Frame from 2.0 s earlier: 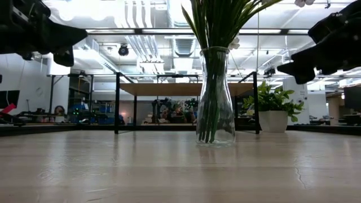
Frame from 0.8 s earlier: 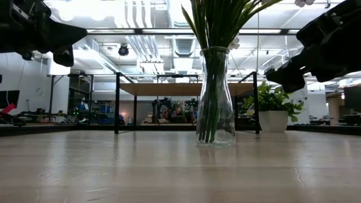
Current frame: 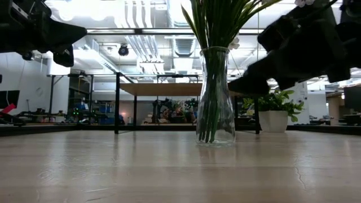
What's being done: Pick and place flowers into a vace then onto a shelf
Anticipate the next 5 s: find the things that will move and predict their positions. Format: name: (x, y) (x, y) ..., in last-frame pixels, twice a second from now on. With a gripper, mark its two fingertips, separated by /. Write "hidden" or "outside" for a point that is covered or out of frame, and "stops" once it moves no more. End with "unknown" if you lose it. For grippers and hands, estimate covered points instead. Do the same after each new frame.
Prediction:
glass vase with flowers: (216, 65) (215, 65) (214, 64) (213, 64) (212, 63) (208, 45) (206, 22) (209, 22) (210, 33) (210, 39) (210, 39)
robot's right gripper: (246, 72)/(226, 88) (225, 62)/(205, 79) (205, 64)/(190, 82) (200, 61)/(188, 76) (196, 70)/(191, 78) (193, 50)/(189, 59) (188, 19)/(187, 27) (196, 24)/(199, 28) (199, 51)/(203, 54) (197, 53)/(202, 57) (199, 47)/(205, 52)

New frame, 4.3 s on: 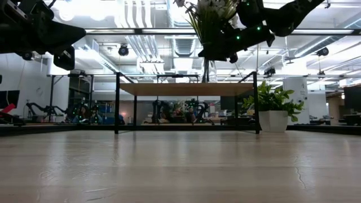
robot's left gripper: (83, 33)/(83, 33) (83, 33)/(83, 33) (83, 34)/(83, 34) (83, 34)/(83, 34) (82, 33)/(82, 33) (83, 33)/(83, 33) (83, 33)/(83, 33) (83, 33)/(83, 33) (83, 35)/(83, 35) (90, 44)/(90, 44) (89, 45)/(89, 45)
robot's right gripper: (198, 54)/(202, 57) (197, 50)/(203, 54) (204, 41)/(210, 47) (210, 39)/(214, 44) (224, 45)/(228, 49) (252, 37)/(248, 47) (274, 40)/(269, 51) (284, 42)/(277, 51) (285, 48)/(283, 50) stops

